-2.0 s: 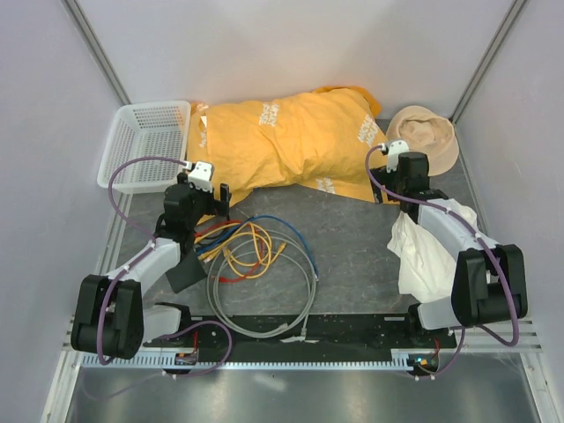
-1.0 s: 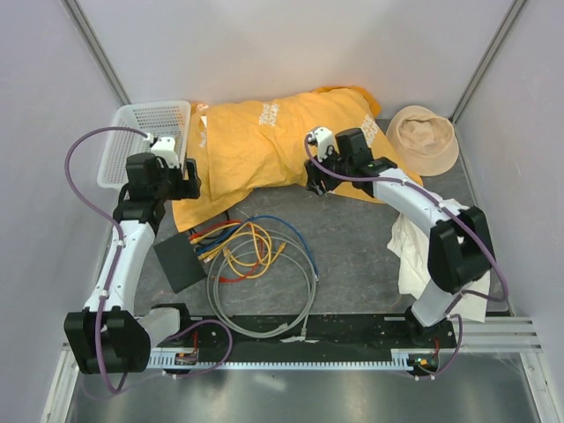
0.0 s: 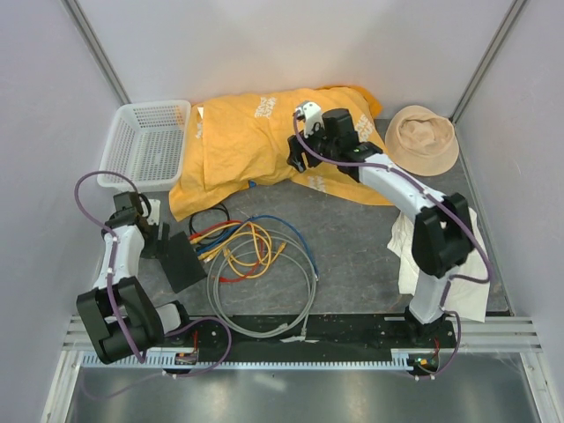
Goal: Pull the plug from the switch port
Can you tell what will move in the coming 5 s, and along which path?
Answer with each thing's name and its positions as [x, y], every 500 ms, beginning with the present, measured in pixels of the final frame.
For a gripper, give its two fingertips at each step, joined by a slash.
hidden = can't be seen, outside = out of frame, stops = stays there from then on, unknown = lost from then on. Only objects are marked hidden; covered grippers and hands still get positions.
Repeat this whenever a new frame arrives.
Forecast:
black network switch: [181, 263] [181, 262] [182, 262] [188, 260] [189, 260] [206, 254] [234, 246] [249, 244] [253, 243] [262, 236] [266, 233]
red ethernet cable: [234, 251] [235, 251] [235, 251] [239, 252] [240, 252] [257, 252] [284, 252] [301, 253] [305, 253] [311, 248] [314, 246]
short yellow ethernet cable: [240, 244] [240, 244] [240, 244] [244, 245] [244, 245] [260, 246] [285, 247] [301, 250] [306, 249] [313, 245] [316, 243]
looped yellow ethernet cable: [243, 255] [243, 255] [244, 255] [247, 256] [248, 256] [265, 258] [291, 261] [308, 264] [311, 264] [317, 260] [319, 259]
blue ethernet cable: [264, 237] [264, 237] [264, 237] [268, 239] [269, 239] [288, 243] [317, 250] [333, 255] [337, 255] [344, 254] [347, 254]
coiled grey cable: [262, 286] [262, 286] [262, 286] [266, 286] [266, 286] [279, 288] [300, 291] [314, 295] [317, 297] [320, 299] [321, 300]
coiled black cable: [210, 222] [210, 222] [210, 222] [215, 221] [216, 220] [236, 218] [268, 215] [286, 216] [290, 215] [299, 211] [303, 209]
robot's left gripper: [133, 257]/[160, 258] [145, 258]/[170, 261] [160, 256]/[178, 259] [167, 252]/[184, 256] [149, 261]/[168, 264] [179, 258]/[193, 260] [215, 247]/[227, 248] [232, 243]/[245, 244] [230, 256]/[235, 271] [249, 254]/[250, 272] [245, 202]/[253, 215]
robot's right gripper: [289, 161]/[303, 150] [300, 193]/[315, 181] [300, 196]/[316, 182] [301, 199]/[318, 185] [301, 199]/[317, 185] [300, 200]/[317, 186] [304, 203]/[321, 186] [305, 204]/[321, 187] [302, 214]/[317, 198] [301, 204]/[318, 190] [294, 197]/[306, 186]

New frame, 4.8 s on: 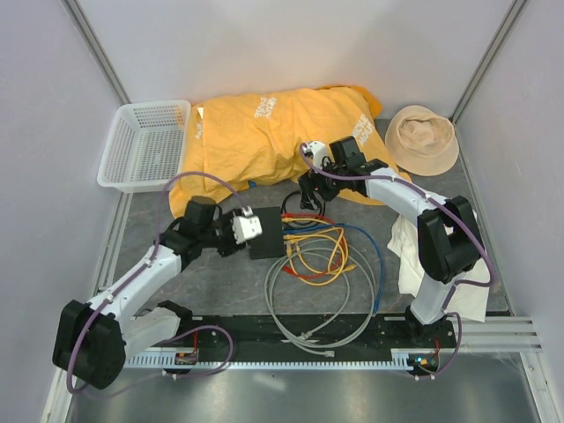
robot's left gripper: [241, 227]/[246, 243] [262, 212]/[262, 212] [265, 221]/[265, 221] stops
robot's right gripper: [302, 205]/[317, 191] [289, 205]/[296, 200] [284, 209]/[291, 205] [283, 211]/[290, 207] [281, 212]/[285, 209] [282, 215]/[286, 212] stops

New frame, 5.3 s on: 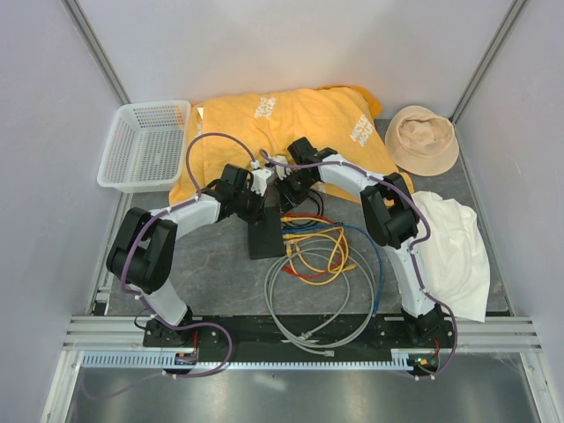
red ethernet cable: [314, 246] [314, 246] [314, 246] [314, 246] [317, 246] [318, 246] [319, 246] [320, 245] [325, 243] [346, 235] [367, 226]
robot's right gripper: [282, 214]/[283, 213] [283, 214]/[283, 214] [284, 214]/[285, 214] [286, 216]/[286, 215] [295, 211]/[295, 211] [298, 209]/[300, 206] [302, 213]/[307, 205] [320, 213]/[325, 206] [329, 210]/[329, 210] [370, 163]/[370, 163] [384, 164]/[384, 164]

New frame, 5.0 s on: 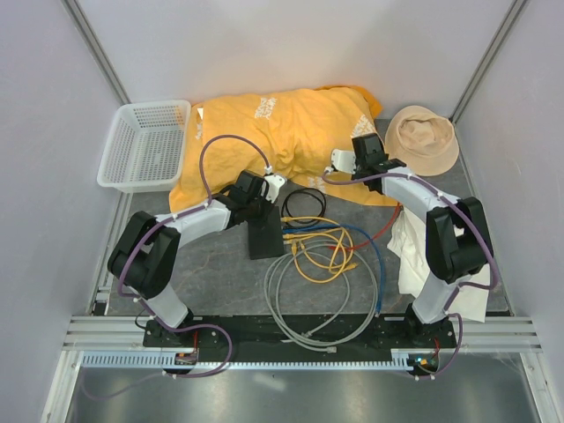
red ethernet cable: [368, 226] [365, 225] [362, 224] [364, 225] [366, 227] [367, 230] [375, 242] [406, 224] stops
white cloth: [441, 254] [441, 254] [441, 254] [441, 254] [441, 254] [441, 254] [443, 253] [462, 249] stops
robot's left gripper: [266, 219]/[266, 219] [266, 219]/[266, 219] [266, 220]/[266, 220] [266, 220]/[266, 220] [266, 220]/[266, 220] [266, 220]/[266, 220] [266, 220]/[266, 220] [266, 220]/[266, 220] [263, 221]/[263, 221] [256, 226]/[256, 226] [260, 230]/[260, 230]
robot's right gripper: [384, 164]/[384, 164] [382, 171]/[392, 155] [374, 215]/[388, 208] [375, 231]/[386, 228] [378, 230]/[389, 226] [385, 241]/[395, 235] [399, 235]/[399, 235] [427, 207]/[432, 204] [357, 185]/[373, 169] [289, 213]/[296, 209] [277, 213]/[282, 210]

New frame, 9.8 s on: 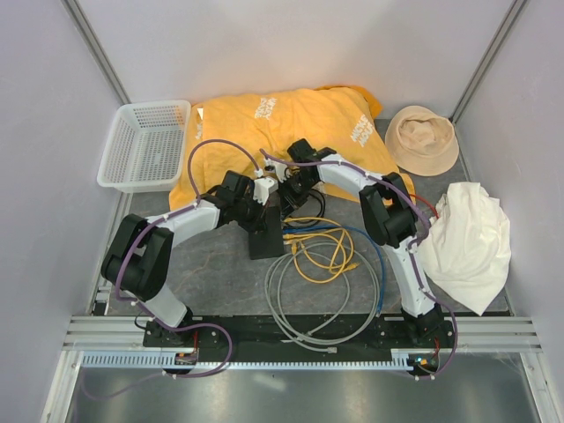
short yellow ethernet cable: [321, 242] [321, 247] [331, 248] [332, 250] [331, 250] [331, 250] [339, 242] [366, 226] [400, 214] [411, 210] [414, 209]
coiled black cable: [303, 207] [305, 209] [317, 212] stops
robot's right gripper: [283, 218]/[283, 217] [286, 220]/[286, 219] [304, 217]/[304, 217] [311, 205]/[311, 204] [314, 226]/[321, 214] [321, 227]/[325, 220] [340, 206]/[340, 206] [369, 186]/[369, 186] [382, 170]/[382, 170] [388, 191]/[381, 170] [337, 166]/[352, 147]

